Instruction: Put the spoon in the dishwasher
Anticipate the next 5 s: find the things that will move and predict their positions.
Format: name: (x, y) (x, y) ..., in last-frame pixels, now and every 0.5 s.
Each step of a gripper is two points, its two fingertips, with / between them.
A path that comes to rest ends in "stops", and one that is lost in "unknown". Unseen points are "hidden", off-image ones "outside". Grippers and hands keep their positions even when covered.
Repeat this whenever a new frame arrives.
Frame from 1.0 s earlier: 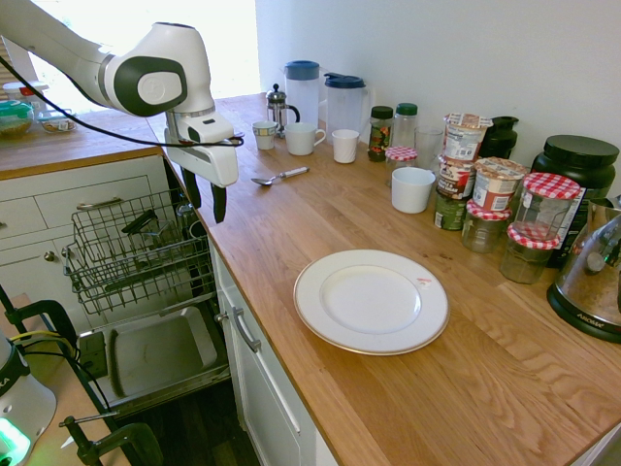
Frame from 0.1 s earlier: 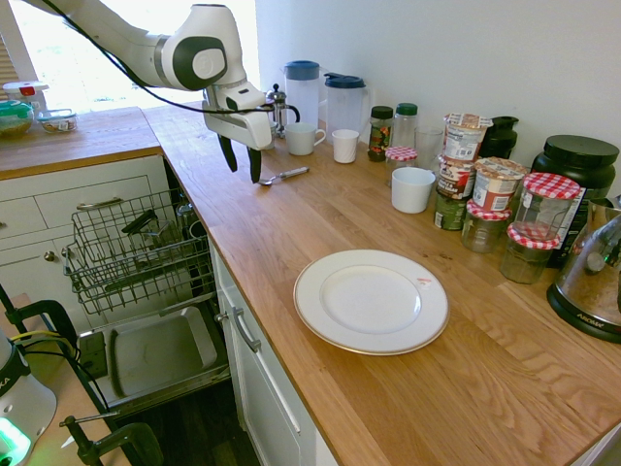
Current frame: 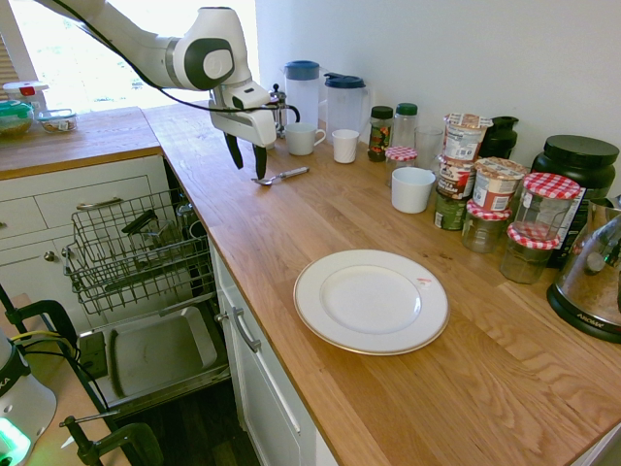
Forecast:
metal spoon: (280, 177) (280, 177) (280, 177) (280, 177) (280, 177) (281, 174) (283, 161) (254, 147) (235, 147) (197, 155) (169, 180)
gripper: (261, 178)/(241, 169) (280, 177)/(262, 169) (285, 183)/(268, 176) (284, 184)/(267, 175) (280, 183)/(270, 177) (277, 181)/(273, 179) (279, 170)/(279, 170) (246, 151)/(246, 151) (230, 151)/(230, 151) (193, 157)/(192, 157) (153, 185)/(153, 184)

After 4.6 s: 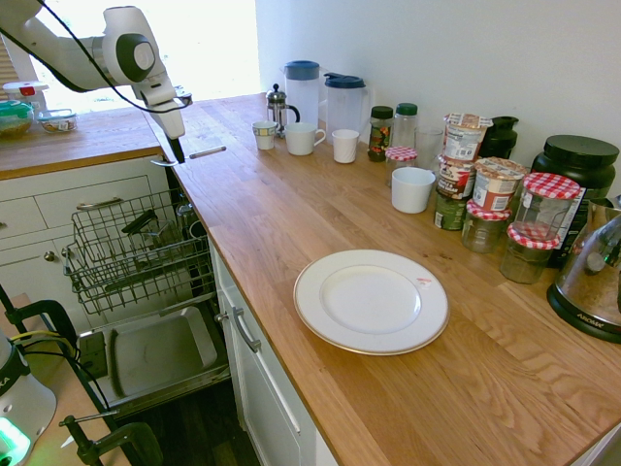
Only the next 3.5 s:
metal spoon: (189, 156) (164, 186) (140, 217) (142, 232) (145, 248) (147, 260) (147, 264) (147, 272)
gripper: (183, 160)/(183, 160) (147, 191)/(147, 191) (133, 219)/(133, 219) (138, 246)/(138, 246) (132, 252)/(132, 252) (137, 262)/(137, 262) (139, 261)/(139, 261) (139, 250)/(137, 244)

